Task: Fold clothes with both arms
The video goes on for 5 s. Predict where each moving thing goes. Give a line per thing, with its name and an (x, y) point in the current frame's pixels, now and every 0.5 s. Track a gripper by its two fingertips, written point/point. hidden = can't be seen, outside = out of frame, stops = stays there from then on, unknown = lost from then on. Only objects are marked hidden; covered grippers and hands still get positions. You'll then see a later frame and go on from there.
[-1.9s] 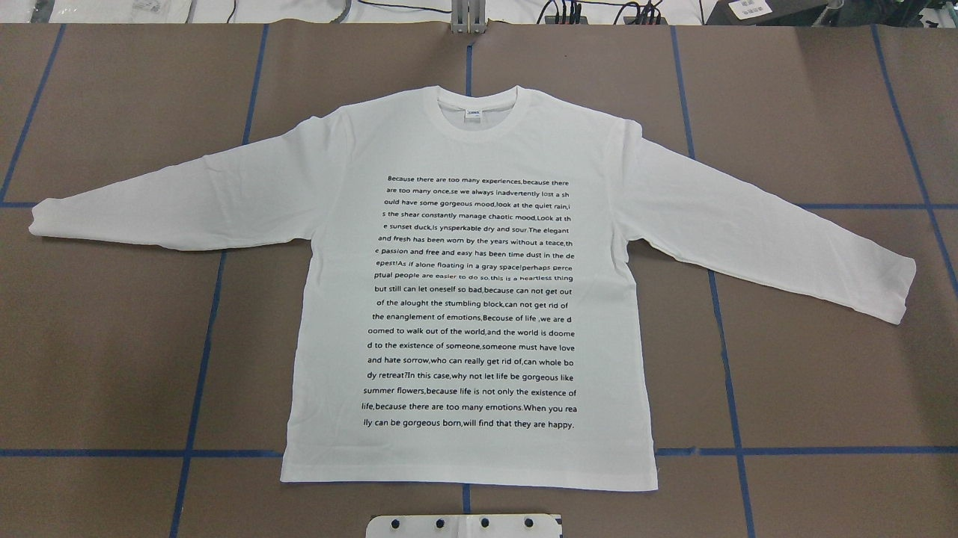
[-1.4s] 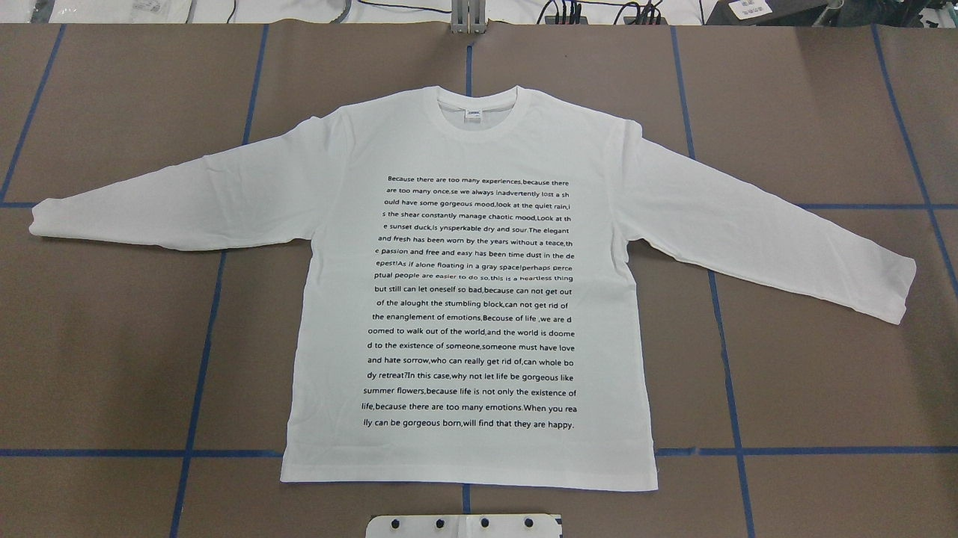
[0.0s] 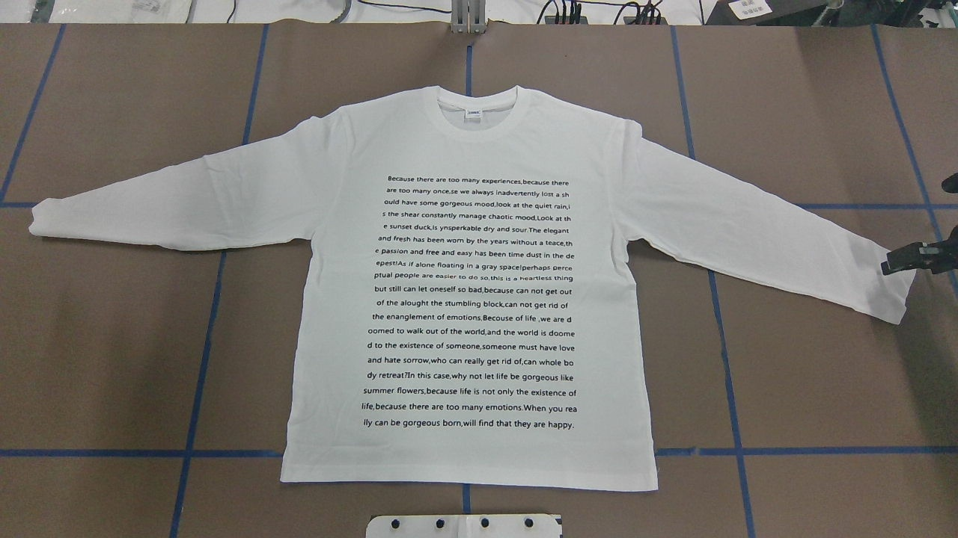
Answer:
white long-sleeved shirt: (473, 279) (473, 279) (474, 279) (474, 279) (464, 278) (446, 278) (433, 283) stops
robot's right gripper: (885, 269)/(934, 268) (888, 274)/(929, 272) (893, 272)/(906, 272) (886, 254)/(887, 254) (805, 193)/(807, 193) (602, 96)/(604, 96) (422, 131)/(424, 131) (374, 180)/(375, 180) (350, 191)/(352, 191) (338, 198)/(341, 199) (317, 182)/(368, 188)

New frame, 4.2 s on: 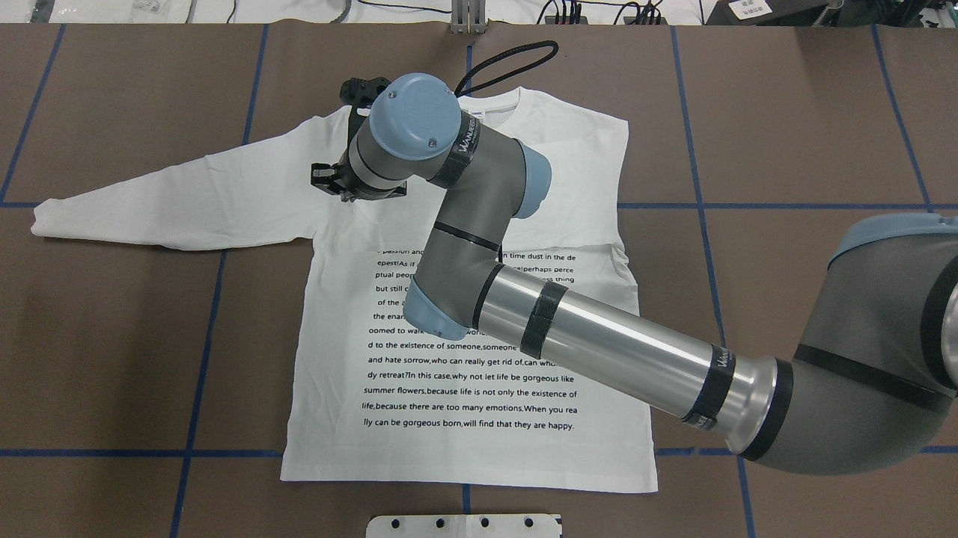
robot's left gripper: outside outside outside outside outside/(18, 197) (5, 233)/(56, 222) (14, 234)/(58, 224) (23, 232)/(58, 225) (37, 229)/(53, 226) (49, 223)/(51, 223) (95, 189)/(96, 188)
robot's right gripper: (346, 196)/(348, 196) (326, 193)/(351, 196) (326, 172)/(383, 180) (433, 143)/(491, 148) (592, 114)/(654, 109) (733, 94)/(799, 84) (759, 90)/(826, 82) (759, 89)/(826, 80) (761, 89)/(827, 81) (763, 91)/(829, 83) (795, 105)/(861, 97)

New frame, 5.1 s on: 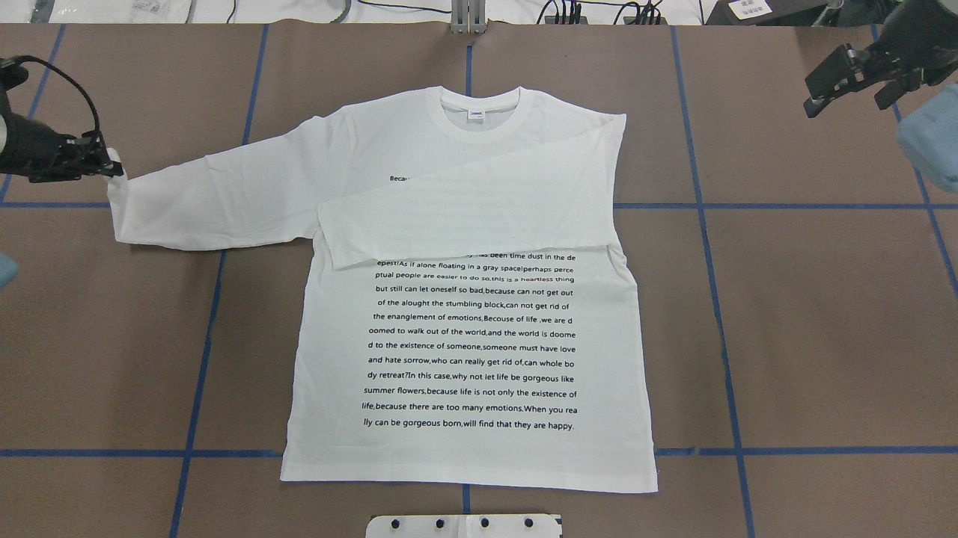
white long-sleeved shirt: (436, 284) (454, 287) (473, 296) stops
robot's left gripper: (123, 171)/(124, 170) (292, 131)/(292, 131) (472, 102)/(473, 101) (554, 134)/(556, 132) (554, 172)/(555, 171) (557, 228)/(574, 217) (525, 238)/(577, 211) (444, 238)/(501, 219) (332, 246)/(394, 242) (286, 265)/(349, 262) (282, 268)/(346, 265)
robot's right gripper: (812, 113)/(879, 105) (898, 148)/outside (918, 160)/outside (919, 162)/outside (917, 160)/outside (915, 158)/outside (899, 159)/outside (807, 177)/(868, 179) (696, 273)/(758, 282) (625, 388)/(685, 401) (613, 451)/(674, 463)

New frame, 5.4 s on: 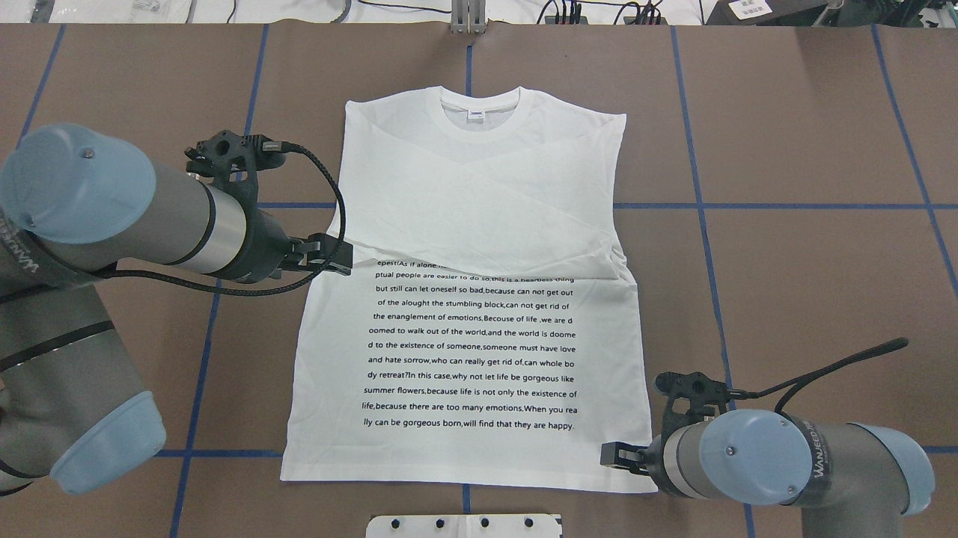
robot's left gripper: (284, 270)/(347, 267) (284, 271)/(347, 268) (283, 271)/(346, 268) (283, 271)/(346, 268) (278, 286)/(340, 282) (271, 402)/(332, 393) (273, 465)/(333, 452) (276, 469)/(329, 457) (284, 468)/(322, 459) (285, 468)/(322, 460) (289, 474)/(321, 467)
robot's right gripper: (617, 462)/(677, 474) (620, 465)/(672, 475) (630, 469)/(656, 475) (639, 472)/(641, 473) (628, 465)/(630, 466) (597, 439)/(599, 440) (588, 429)/(590, 430) (589, 422)/(591, 422) (590, 417)/(592, 418) stops

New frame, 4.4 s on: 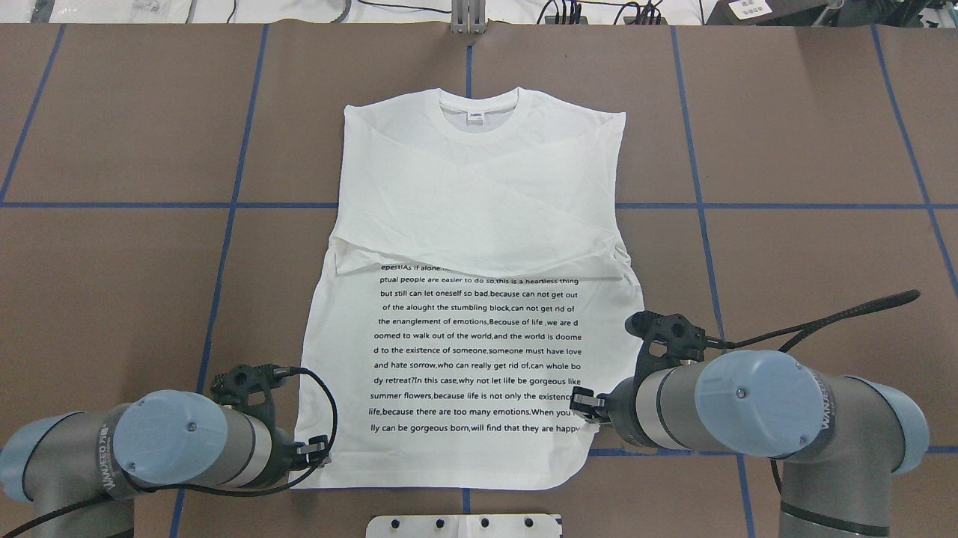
white long-sleeved shirt: (473, 299) (473, 299) (473, 299) (473, 299) (472, 308) (472, 317) (476, 353) (481, 370) (480, 334) (476, 293) (478, 270)
robot's left gripper: (285, 468)/(322, 460) (288, 474)/(321, 466) (296, 476)/(317, 471) (316, 476)/(317, 475) (316, 478)/(318, 477) (308, 485)/(310, 484) (280, 537)/(282, 537) outside (294, 465)/(296, 464) (265, 332)/(267, 331) (294, 251)/(296, 250)
robot's right gripper: (589, 415)/(592, 416) (589, 414)/(592, 414) (590, 412)/(592, 413) (590, 411)/(592, 411) (599, 408)/(601, 409) (625, 446)/(627, 447) (671, 506)/(674, 507) (690, 517)/(693, 518) (672, 409)/(674, 410) (668, 287)/(671, 288) (652, 201)/(654, 202)

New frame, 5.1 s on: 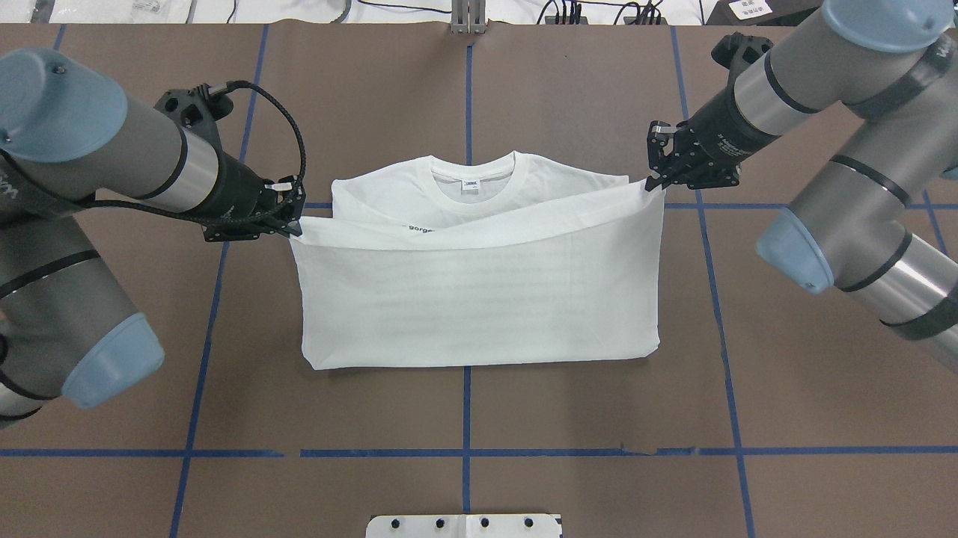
robot's left gripper: (296, 233)/(297, 232) (314, 201)/(315, 200) (313, 191)/(314, 191) (313, 183)/(314, 183) (324, 177)/(325, 176) (325, 176)/(326, 175) (302, 176)/(342, 155) (291, 169)/(337, 144) (291, 167)/(338, 143) (289, 168)/(336, 144) (281, 174)/(328, 149)
robot's right gripper: (649, 189)/(651, 190) (631, 159)/(633, 160) (626, 152)/(628, 153) (628, 149)/(630, 150) (621, 147)/(623, 148) (611, 153)/(618, 156) (598, 144)/(645, 163) (627, 208)/(679, 228) (621, 293)/(674, 311) (612, 314)/(663, 330) (611, 319)/(656, 333)

